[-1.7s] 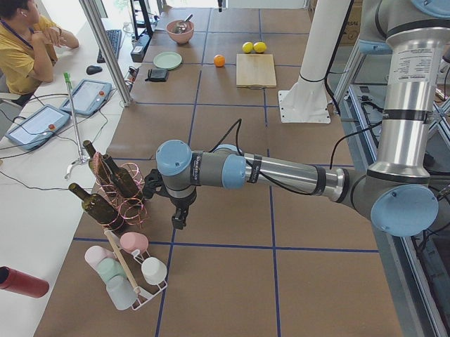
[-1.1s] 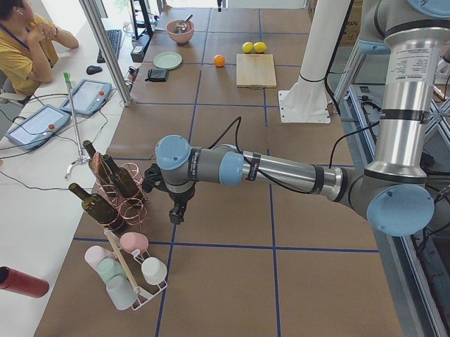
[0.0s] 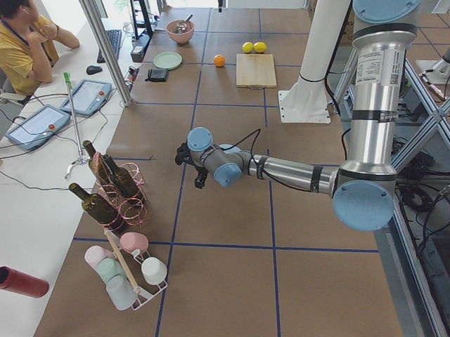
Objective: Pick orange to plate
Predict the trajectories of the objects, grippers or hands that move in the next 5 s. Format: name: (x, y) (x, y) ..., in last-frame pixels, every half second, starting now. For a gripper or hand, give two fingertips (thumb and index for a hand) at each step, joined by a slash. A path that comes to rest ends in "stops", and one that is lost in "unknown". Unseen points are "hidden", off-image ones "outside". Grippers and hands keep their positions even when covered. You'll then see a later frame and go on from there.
light blue plate: (225, 159) (225, 159) (225, 159) (225, 159) (225, 159) (224, 141) (223, 117) (221, 107) (221, 103) stops
human hand on the left: (33, 32)/(41, 32) (33, 28)/(39, 26) (33, 25)/(37, 20) stops
human hand on the right: (43, 29)/(41, 27) (42, 27)/(39, 23) (40, 24)/(38, 19) (40, 23)/(37, 17) (41, 23)/(39, 19) stops
robot's left gripper: (202, 185)/(210, 167) (210, 184)/(216, 167) (215, 184)/(220, 168) (219, 183)/(224, 169) (220, 180)/(223, 173) (223, 159)/(223, 158) (218, 112)/(218, 111) (220, 108)/(220, 108) (222, 112)/(222, 112) (222, 115)/(222, 112) (223, 111)/(222, 100)
robot's right gripper: (221, 13)/(220, 9) (221, 13)/(221, 9) (221, 14)/(221, 9) (222, 14)/(221, 10) (222, 15)/(221, 10) (222, 15)/(221, 11) (222, 15)/(221, 11) (221, 16)/(220, 11) (222, 17)/(220, 13) (222, 19)/(220, 14) (223, 25)/(220, 20)

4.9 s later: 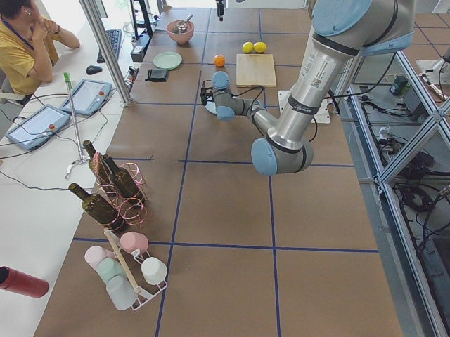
robot's left gripper: (223, 113)/(222, 104) (220, 107)/(220, 95) (218, 106)/(218, 94) (217, 106)/(217, 94) (218, 106)/(218, 94) (219, 107)/(218, 94) (219, 106)/(219, 94) (219, 102)/(219, 88) (215, 104)/(215, 89) (212, 108)/(212, 92) (212, 109)/(213, 92)
robot's right gripper: (222, 22)/(220, 18) (223, 36)/(221, 31) (220, 51)/(220, 45) (218, 60)/(218, 52) (219, 63)/(219, 55) (221, 66)/(220, 58) (220, 66)/(220, 59) (216, 67)/(216, 61) (217, 83)/(219, 78) (216, 99)/(219, 93) (218, 103)/(221, 96)

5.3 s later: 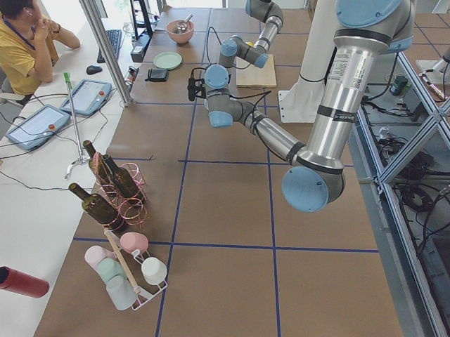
robot's left gripper: (212, 109)/(213, 92) (212, 109)/(213, 92) (212, 109)/(213, 92) (211, 112)/(212, 95) (201, 139)/(206, 123) (176, 183)/(187, 167) (167, 209)/(179, 191) (179, 211)/(190, 189) (188, 213)/(197, 189) (189, 222)/(198, 198) (195, 231)/(203, 207)
robot's right gripper: (219, 104)/(221, 97) (219, 105)/(222, 97) (218, 100)/(221, 92) (217, 67)/(220, 62) (213, 32)/(215, 27) (212, 8)/(211, 1) outside outside (215, 0)/outside (215, 2)/outside (215, 5)/outside

